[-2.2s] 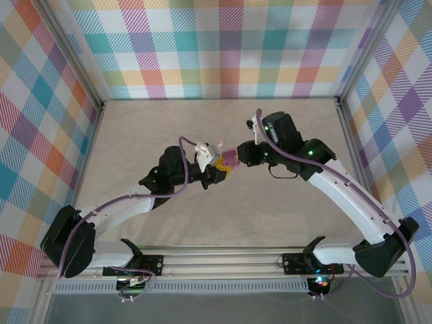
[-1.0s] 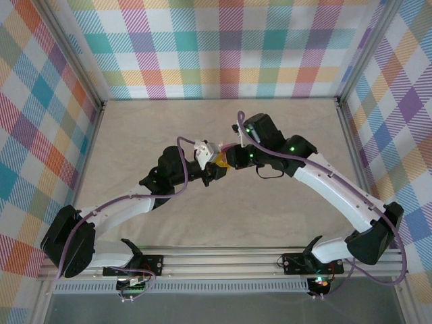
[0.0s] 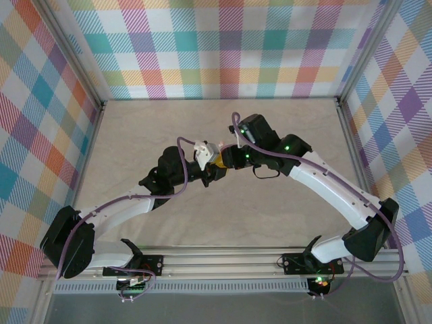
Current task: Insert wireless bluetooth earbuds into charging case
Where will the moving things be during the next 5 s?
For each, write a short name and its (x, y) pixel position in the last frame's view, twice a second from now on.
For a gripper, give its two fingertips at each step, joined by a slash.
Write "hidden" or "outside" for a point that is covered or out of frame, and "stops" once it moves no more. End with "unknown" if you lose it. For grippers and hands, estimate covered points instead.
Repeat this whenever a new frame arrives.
purple charging case: (229, 156) (228, 157) (227, 159) (228, 161) (230, 163) (234, 163) (234, 163) (234, 156) (234, 150) (233, 148) (238, 145)
robot's left gripper: (228, 157)/(231, 164) (227, 157)/(231, 164) (224, 162)/(228, 168) (225, 163)/(229, 170) (227, 166)/(230, 173) (231, 164)/(233, 172) (231, 163)/(234, 170) (231, 157)/(234, 164) (234, 149)/(237, 155) (235, 146)/(238, 152) (217, 140)/(233, 161)
robot's right gripper: (224, 155)/(232, 153) (224, 155)/(232, 152) (228, 145)/(238, 142) (239, 139)/(248, 137) (238, 140)/(246, 138) (234, 146)/(242, 146) (234, 150)/(242, 150) (238, 147)/(248, 150) (231, 143)/(236, 149) (230, 142)/(232, 146) (235, 133)/(237, 137)

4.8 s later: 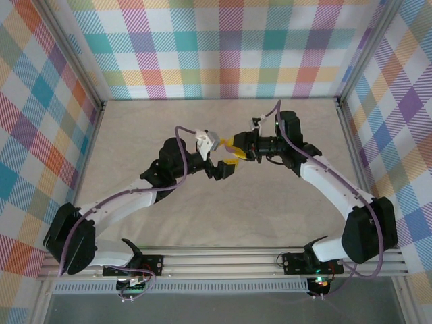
purple charging case: (232, 148) (248, 140) (257, 149) (261, 150) (263, 150) (263, 150) (263, 150) (263, 150) (263, 150) (263, 150) hidden
robot's left gripper: (226, 141)/(239, 161) (194, 135)/(216, 151) (175, 140)/(199, 147) (169, 154)/(192, 158) (171, 155)/(195, 159) (187, 157)/(207, 165) (195, 146)/(209, 151) (195, 148)/(209, 152) (199, 149)/(207, 152) (203, 158)/(210, 162) (210, 156)/(215, 160)
robot's right gripper: (228, 142)/(231, 146) (242, 134)/(246, 138) (251, 146)/(256, 149) (256, 147)/(264, 151) (260, 150)/(269, 154) (262, 146)/(271, 150) (254, 140)/(262, 145) (255, 141)/(263, 145) (256, 139)/(264, 143) (253, 145)/(261, 150) (235, 152)/(242, 157)

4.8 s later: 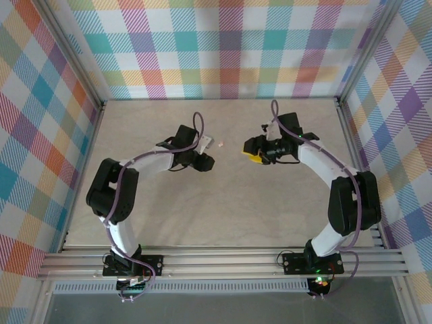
pink charging case: hidden (213, 151) (217, 152) (220, 153) (220, 151) (221, 145) (224, 133) (223, 130) (219, 134) stops
robot's left gripper: (206, 159)/(212, 163) (211, 151)/(216, 156) (216, 153)/(220, 158) (219, 156)/(223, 162) (220, 153)/(224, 159) (215, 147)/(224, 159) (194, 136)/(209, 150) (202, 137)/(213, 152) (207, 131)/(216, 148) (210, 129)/(218, 145) (213, 132)/(219, 145)
robot's right gripper: (243, 150)/(250, 155) (232, 152)/(238, 157) (226, 150)/(232, 156) (222, 149)/(228, 155) (220, 152)/(225, 156) (220, 149)/(222, 152) (228, 127)/(229, 130) (228, 127)/(228, 130) (223, 131)/(223, 135) stops

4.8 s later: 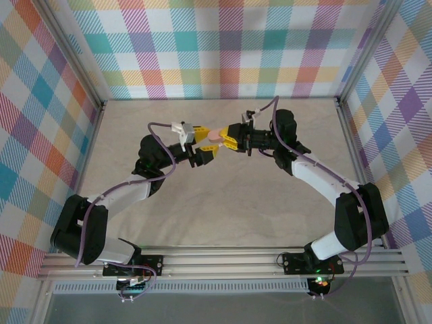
pink charging case: (216, 136) (216, 137) (216, 137) (215, 144) (214, 152) stops
robot's left gripper: (211, 131)/(218, 145) (214, 133)/(218, 143) (215, 136)/(218, 143) (213, 143)/(215, 151) (211, 152)/(213, 160) stops
robot's right gripper: (221, 132)/(221, 136) (220, 133)/(221, 136) (221, 131)/(223, 138) (239, 130)/(246, 123) (218, 164)/(226, 148) (217, 157)/(226, 141) (217, 157)/(226, 142) (217, 155)/(227, 139) (219, 145)/(230, 130) (220, 141)/(232, 127) (215, 140)/(227, 127)

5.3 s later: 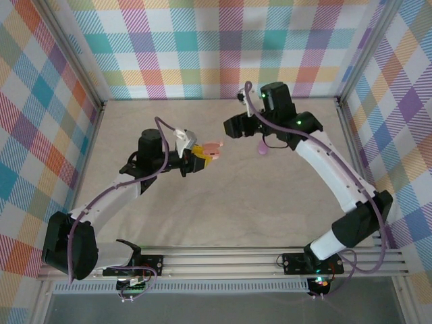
pink charging case: (211, 151) (203, 153) (199, 156) (198, 156) (199, 157) (199, 158) (199, 158) (198, 159) stops
pink earbud: (221, 144) (221, 144) (221, 144) (221, 144) (221, 144) (221, 144) hidden hidden hidden (234, 178) (235, 178)
robot's left gripper: (207, 152)/(210, 157) (200, 154)/(203, 159) (195, 158)/(199, 163) (195, 158)/(198, 163) (195, 159)/(198, 165) (195, 159)/(199, 165) (195, 159)/(199, 165) (195, 160)/(198, 166) stops
robot's right gripper: (224, 123)/(238, 116) (217, 133)/(226, 133) (201, 139)/(208, 138) (221, 135)/(227, 135) (221, 138)/(228, 138) (219, 141)/(225, 142) (217, 143)/(221, 143) (217, 144)/(220, 144) (226, 161)/(229, 161) (231, 176)/(238, 177) (231, 168)/(237, 169)

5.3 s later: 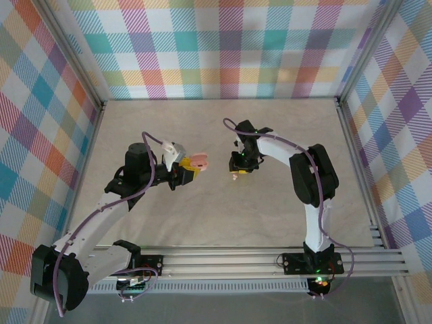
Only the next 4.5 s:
pink charging case: (198, 162) (198, 162) (199, 161) (199, 161) (201, 161) (209, 162) (212, 160) stops
pink earbud: (235, 178) (235, 178) (236, 175) (237, 172) (239, 165) hidden hidden hidden hidden hidden
robot's left gripper: (195, 163)/(198, 169) (195, 163)/(198, 169) (194, 163)/(198, 169) (194, 163)/(198, 169) (197, 163)/(200, 168) (207, 164)/(210, 169) (209, 160)/(213, 165) stops
robot's right gripper: (232, 169)/(239, 170) (232, 173)/(239, 173) (233, 173)/(238, 173) (234, 174)/(238, 174) (238, 161)/(241, 161) (233, 141)/(237, 140) (222, 147)/(225, 146) (217, 148)/(221, 146) (217, 148)/(220, 147) (213, 153)/(220, 149)

